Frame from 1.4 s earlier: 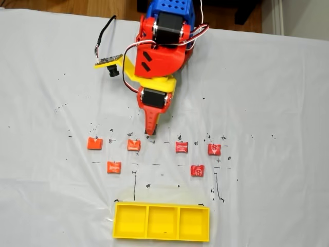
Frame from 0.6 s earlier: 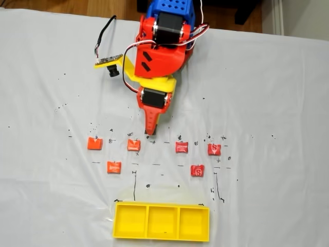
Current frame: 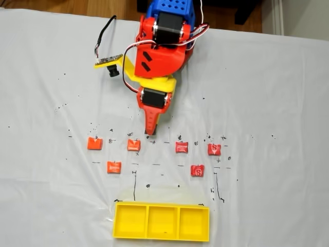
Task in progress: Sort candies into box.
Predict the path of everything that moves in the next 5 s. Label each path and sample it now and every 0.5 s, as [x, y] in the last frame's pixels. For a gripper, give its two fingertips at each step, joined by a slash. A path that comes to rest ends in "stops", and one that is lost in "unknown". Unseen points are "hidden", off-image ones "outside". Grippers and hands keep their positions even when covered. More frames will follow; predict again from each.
gripper: [163, 132]/[162, 132] [163, 132]/[162, 132] [168, 133]/[168, 133] [172, 119]/[172, 119] [195, 127]/[195, 127] [231, 137]/[231, 137] [238, 150]/[208, 154] [241, 151]/[205, 157] [243, 153]/[208, 160] [245, 158]/[210, 165] [239, 161]/[229, 163]

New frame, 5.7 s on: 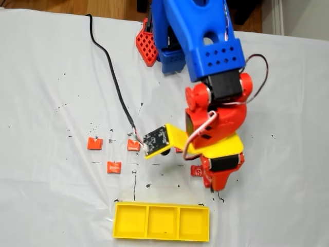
red wrapped candy with S in a drop logo: [208, 181] [192, 207] [193, 216] [190, 221] [188, 221] [190, 217] [191, 215] stops
gripper: [239, 193]/[228, 195] [222, 224]/[210, 224] [221, 235]/[210, 236] [222, 241]/[211, 241] [222, 242]/[190, 243] [221, 235]/[202, 236] [217, 194]/[217, 194] [215, 177]/[204, 179] [219, 183]/[185, 190] [221, 182]/[191, 190] [219, 182]/[189, 190]

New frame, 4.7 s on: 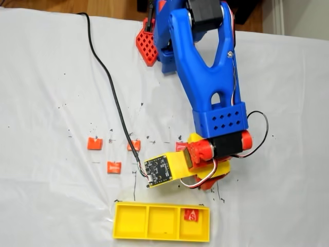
gripper: [220, 180]/[190, 188] [219, 184]/[194, 190] [223, 182]/[214, 185] [203, 205]/[193, 206] [185, 238]/[175, 238] [184, 240]/[174, 240] [183, 235]/[141, 236] [184, 228]/[176, 229] [192, 173]/[192, 173] [190, 153]/[170, 158] [194, 148]/[159, 159]

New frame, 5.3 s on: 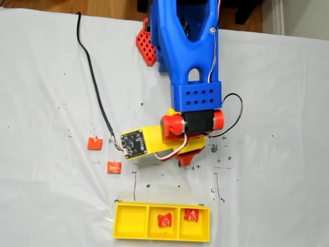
gripper: [195, 149]/[159, 159] [202, 156]/[165, 166] [201, 157]/[165, 166] [201, 158]/[173, 165] [197, 162]/[188, 164] [168, 195]/[157, 195] [146, 225]/[135, 224] [149, 241]/[139, 241] [149, 239]/[138, 238] [149, 238]/[111, 237] [151, 223]/[151, 223]

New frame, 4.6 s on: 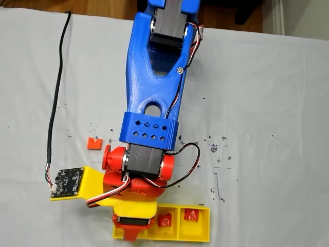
gripper: [150, 236]/[120, 235] [152, 213]/[152, 213] [149, 168]/[149, 168] [145, 158]/[144, 158] [140, 151]/[110, 157] [139, 151]/[104, 158] [142, 154]/[110, 160] [143, 154]/[115, 159] [143, 156]/[134, 157] [158, 168]/[148, 169] [194, 199]/[183, 200]

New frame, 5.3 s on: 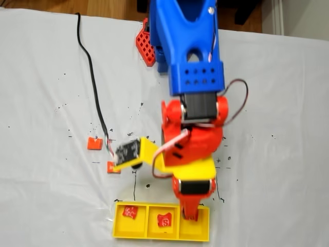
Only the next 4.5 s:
orange wrapped candy: [188, 208] [191, 219] [193, 218] [193, 224] [190, 226] stops
gripper: [209, 219]/[197, 220] [214, 238]/[202, 239] [216, 239]/[205, 239] [218, 244]/[198, 245] [216, 237]/[180, 239] [200, 224]/[200, 224] [147, 188]/[147, 188] [129, 180]/[129, 180] [125, 176]/[98, 183] [122, 176]/[85, 187]

